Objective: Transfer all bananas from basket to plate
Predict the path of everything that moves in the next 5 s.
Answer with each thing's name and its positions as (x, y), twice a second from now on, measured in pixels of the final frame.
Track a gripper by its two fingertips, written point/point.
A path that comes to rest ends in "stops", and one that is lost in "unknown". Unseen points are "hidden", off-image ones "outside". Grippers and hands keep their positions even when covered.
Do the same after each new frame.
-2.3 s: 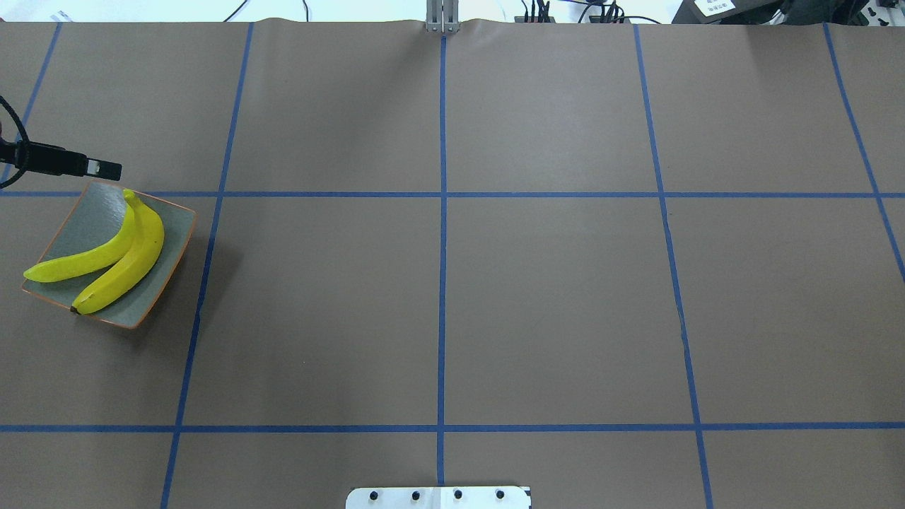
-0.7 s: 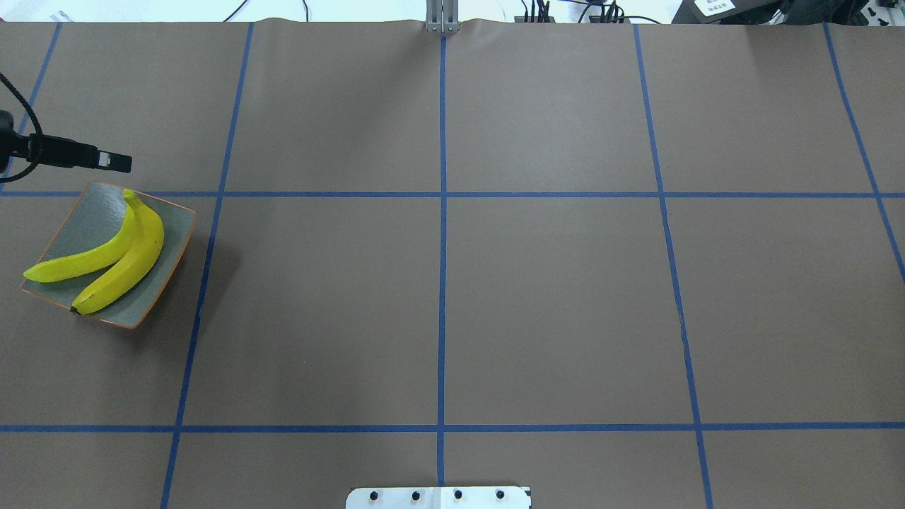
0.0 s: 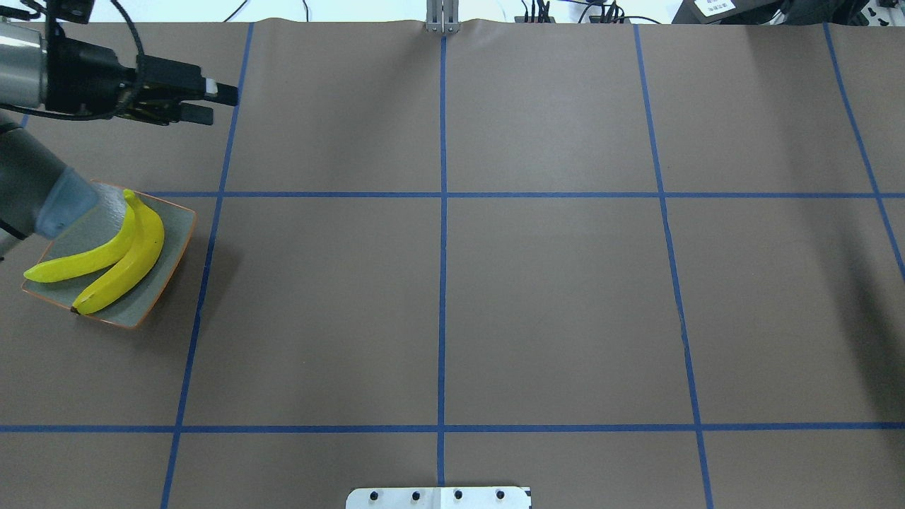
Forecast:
yellow banana: hidden (874, 45) (751, 52) (609, 59) (517, 100) (421, 164) (394, 194) (388, 201) (385, 203) (379, 209) (323, 220)
robot's left gripper: (215, 117)/(239, 99) (318, 137)/(342, 104) (366, 145)/(389, 102) (378, 151)/(399, 96) (381, 153)/(398, 90) (382, 151)/(397, 85) (388, 158)/(402, 88) (405, 183)/(420, 119) (418, 176)/(427, 142) (412, 178)/(421, 146) (357, 197)/(366, 174)
robot's right gripper: outside (873, 43)/(889, 63) (713, 12)/(729, 38) (590, 51)/(605, 76) (497, 101)/(514, 124) (405, 164)/(424, 184) (378, 198)/(398, 217) (373, 203)/(393, 222) (369, 203)/(396, 224) (379, 180)/(427, 216) (488, 112)/(536, 151)

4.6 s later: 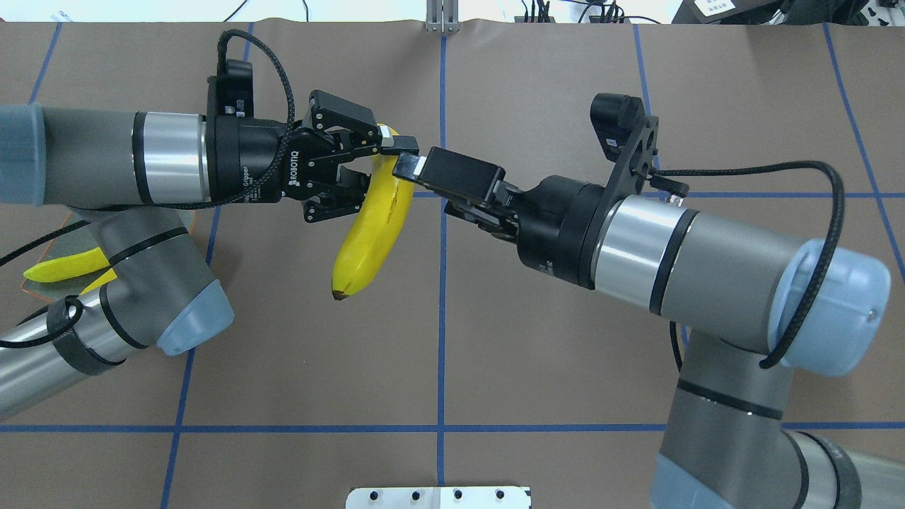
yellow banana: (378, 211) (300, 224) (212, 224) (149, 237) (114, 248) stops
robot's left gripper: (403, 181)/(413, 149) (325, 199)/(335, 180) (235, 205)/(247, 196) (165, 221)/(179, 220) (136, 233)/(152, 236) (128, 234)/(153, 240) (131, 226)/(162, 234) (137, 201)/(169, 208) stops
robot's right gripper: (402, 162)/(449, 198) (528, 97)/(576, 136) (657, 99)/(712, 124) (775, 110)/(837, 119) (836, 115)/(899, 118) (855, 116)/outside (886, 115)/outside outside outside outside outside

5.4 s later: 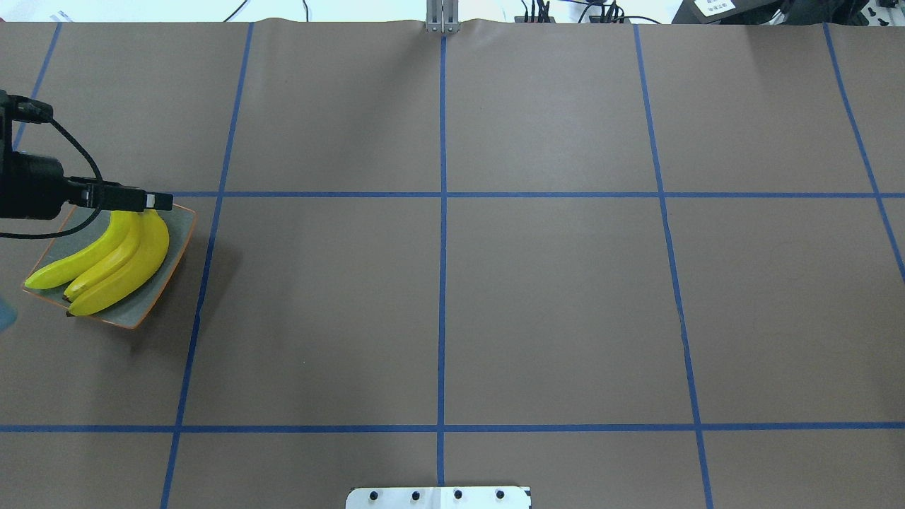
large yellow banana: hidden hidden hidden hidden hidden hidden hidden hidden (782, 61) (667, 77) (573, 110)
robot's left gripper: (139, 194)/(170, 202) (139, 194)/(170, 202) (139, 194)/(170, 202) (140, 195)/(171, 202) (140, 195)/(171, 202) (142, 194)/(173, 202) (181, 167)/(212, 166) (292, 152)/(325, 135) (400, 162)/(436, 128) (446, 190)/(485, 156) (460, 217)/(500, 186)
robot's right gripper: outside outside outside outside outside outside outside outside (765, 44)/(786, 61) (669, 68)/(687, 86) (563, 95)/(580, 114)

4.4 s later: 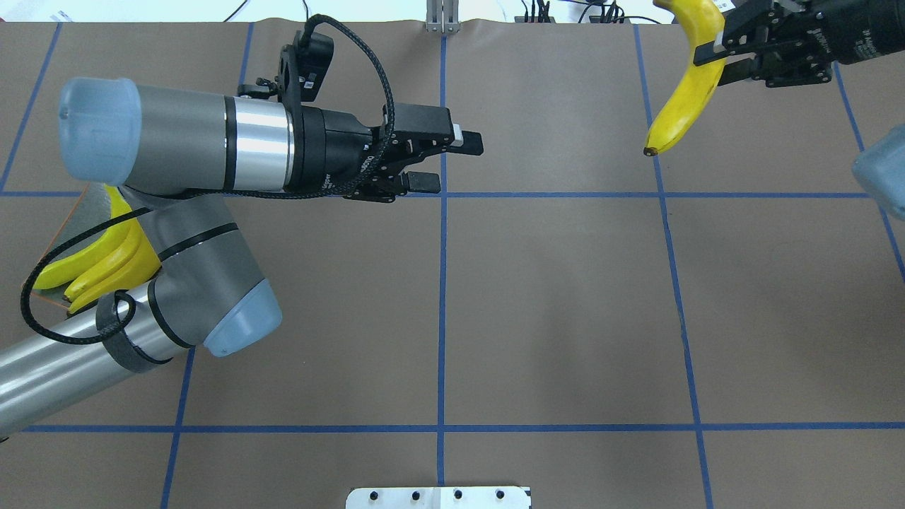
large yellow banana: (692, 68) (598, 101) (506, 133) (491, 143) (468, 150) (429, 165) (328, 194) (190, 219) (115, 241) (119, 275) (139, 282)
robot's left gripper: (439, 181)/(478, 146) (457, 211)/(497, 180) (463, 225)/(501, 196) (464, 226)/(500, 200) (477, 223)/(492, 214) (450, 232)/(465, 224) (330, 260)/(342, 257) (181, 271)/(193, 275) (98, 298)/(109, 307) (92, 328)/(102, 339) (112, 336)/(121, 347)
robot's right gripper: (689, 61)/(708, 78) (597, 85)/(613, 104) (507, 127)/(525, 146) (493, 139)/(511, 157) (489, 140)/(507, 157) (510, 109)/(547, 146) (604, 88)/(647, 122) (725, 124)/(776, 138) (824, 146)/(879, 146) (880, 154)/outside (889, 154)/outside

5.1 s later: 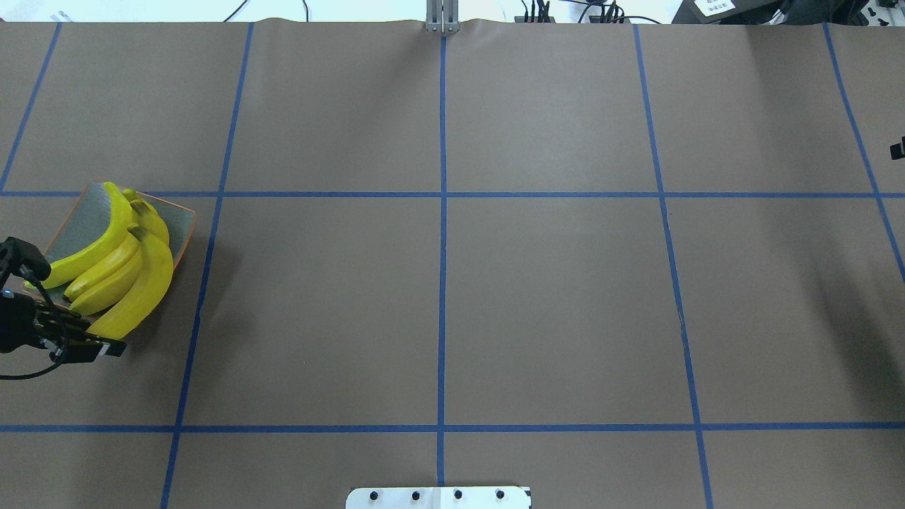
slender yellow banana: (90, 247) (95, 234) (99, 221) (106, 205) stops
yellow banana: (130, 266) (131, 256) (131, 247) (135, 233) stops
yellow banana: (115, 255) (115, 245) (116, 236) (120, 223) stops
large yellow banana: (141, 283) (136, 275) (131, 267) (132, 253) stops
square grey plate: (112, 255) (116, 247) (120, 240) (126, 228) stops
robot's left gripper: (113, 336)/(122, 348) (105, 331)/(113, 343) (98, 320)/(110, 336) (78, 278)/(102, 302) (34, 227)/(62, 249) outside/(31, 222) outside outside outside outside outside
robot's right gripper: (889, 154)/outside (889, 152)/outside (888, 151)/outside (889, 149)/outside (892, 151)/outside outside outside outside outside outside outside

